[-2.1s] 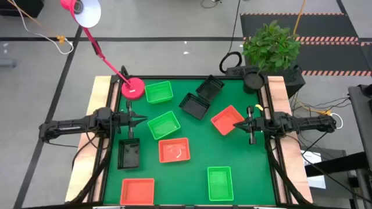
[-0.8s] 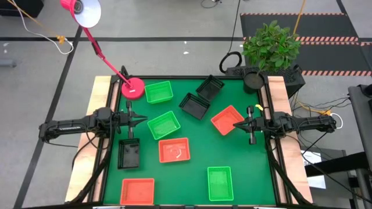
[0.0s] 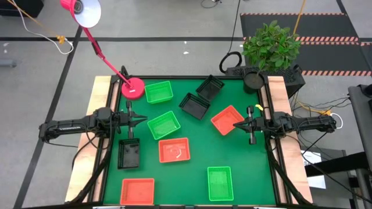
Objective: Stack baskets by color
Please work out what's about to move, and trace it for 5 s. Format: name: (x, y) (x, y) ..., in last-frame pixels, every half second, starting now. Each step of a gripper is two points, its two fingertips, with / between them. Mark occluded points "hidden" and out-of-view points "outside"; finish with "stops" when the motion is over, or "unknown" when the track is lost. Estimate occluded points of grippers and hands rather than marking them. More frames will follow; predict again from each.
robot's left gripper: (147, 118)/(148, 119) (147, 118)/(148, 119) (147, 118)/(148, 119) (147, 118)/(148, 119) (147, 118)/(148, 119) (147, 118)/(148, 119) (147, 118)/(148, 119) (146, 116)/(146, 117) (147, 114)/(147, 114) (160, 124)/(160, 124) (167, 129)/(167, 129)
robot's right gripper: (233, 126)/(233, 126) (233, 126)/(233, 126) (233, 126)/(233, 126) (233, 125)/(233, 125) (235, 121)/(235, 121) (234, 114)/(234, 114) (226, 114)/(226, 114) (220, 117)/(220, 117) (217, 123)/(217, 123) stops

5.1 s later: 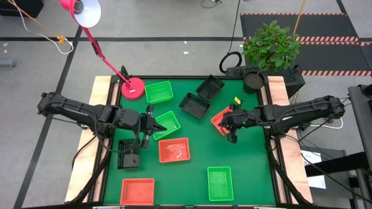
red plastic basket: (174, 150) (174, 150) (174, 150) (174, 150) (173, 150) (174, 146) (175, 143) stops
robot's left gripper: (167, 129)/(167, 129) (167, 129)/(167, 130) (167, 131)/(167, 132) (164, 142)/(163, 143) (164, 142)/(164, 143) (167, 142)/(167, 143) (176, 148)/(175, 154) (178, 144)/(177, 153) (174, 143)/(174, 149) (173, 143)/(173, 149) (172, 153)/(172, 153)
robot's right gripper: (217, 126)/(217, 126) (196, 143)/(196, 139) (183, 159)/(182, 154) (182, 161)/(181, 156) (182, 158)/(182, 157) (181, 150)/(181, 150) (184, 146)/(184, 146) (184, 145)/(184, 145) (183, 145)/(183, 144) (182, 145)/(182, 145) (183, 151)/(183, 150)

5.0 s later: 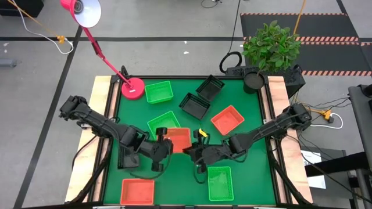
red plastic basket: (174, 140) (152, 173) (145, 184) (139, 191) stops
robot's left gripper: (172, 153)/(172, 153) (147, 187)/(147, 187) (139, 202)/(139, 202) (133, 207)/(133, 207) (133, 203)/(133, 203) (133, 201)/(133, 201) (133, 198)/(132, 204) (134, 201)/(134, 201) (136, 199)/(136, 206) (152, 170)/(151, 178) (161, 137)/(162, 143)
robot's right gripper: (183, 151)/(183, 150) (205, 162)/(204, 155) (207, 157)/(207, 151) (206, 155)/(206, 149) (206, 155)/(206, 149) (206, 155)/(206, 149) (206, 155)/(206, 149) (206, 155)/(206, 149) (206, 155)/(206, 149) (204, 143)/(204, 137) (203, 139)/(204, 134)

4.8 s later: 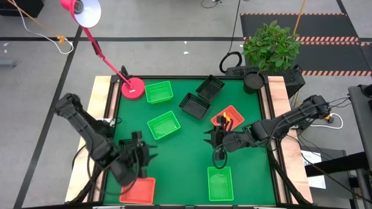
black plastic basket: (194, 106) (194, 106) (194, 106) (194, 106) (192, 107) (190, 114) (188, 125) (186, 136) (186, 141) stops
robot's left gripper: (157, 147)/(158, 154) (164, 130)/(165, 136) (164, 130)/(166, 136) (164, 133)/(165, 139) (164, 133)/(165, 139) (164, 133)/(165, 139) (172, 139)/(172, 146) (175, 149)/(174, 155) (176, 151)/(174, 157) (175, 155)/(175, 155) (177, 151)/(175, 157)
robot's right gripper: (203, 139)/(203, 133) (202, 130)/(203, 125) (198, 117)/(199, 112) (196, 119)/(197, 114) (196, 116)/(196, 115) (197, 114)/(197, 114) (197, 132)/(197, 132) (198, 141)/(198, 140) stops

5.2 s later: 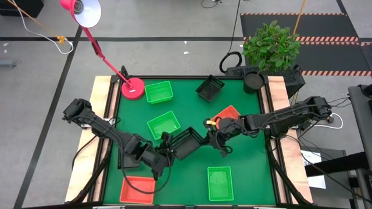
black plastic basket: (187, 143) (176, 147) (164, 150) (146, 152) (127, 154) stops
robot's left gripper: (176, 152)/(175, 155) (174, 154)/(174, 154) (158, 162)/(158, 162) (137, 165)/(137, 165) (126, 166)/(126, 167) (127, 164)/(127, 165) (127, 163)/(128, 164) (129, 164)/(129, 166) (130, 161)/(130, 167) (134, 156)/(135, 162) (153, 141)/(155, 147)
robot's right gripper: (199, 143)/(199, 143) (198, 144)/(196, 139) (204, 140)/(203, 132) (206, 136)/(206, 128) stops

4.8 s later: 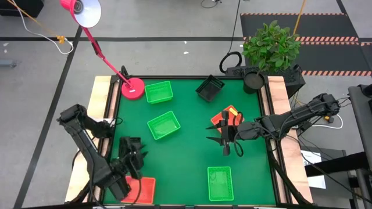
green plastic basket: (164, 125) (164, 125) (164, 125) (164, 125) (164, 125) (164, 125) (165, 124) (165, 124) (171, 127) (181, 139) (185, 145)
robot's left gripper: (146, 145)/(147, 151) (164, 134)/(166, 140) (171, 131)/(171, 136) (167, 130)/(168, 135) (164, 130)/(165, 135) (164, 131)/(165, 136) (165, 133)/(165, 134) (163, 130)/(164, 134) (164, 135)/(164, 135) (169, 146)/(169, 147) (175, 153)/(175, 153)
robot's right gripper: (206, 136)/(206, 129) (207, 136)/(207, 129) (209, 136)/(209, 129) (209, 136)/(209, 129) (209, 136)/(209, 129) (209, 136)/(209, 129) (209, 136)/(209, 129) (209, 136)/(209, 129) (209, 136)/(209, 129) (202, 136)/(203, 129) (185, 142)/(185, 134)

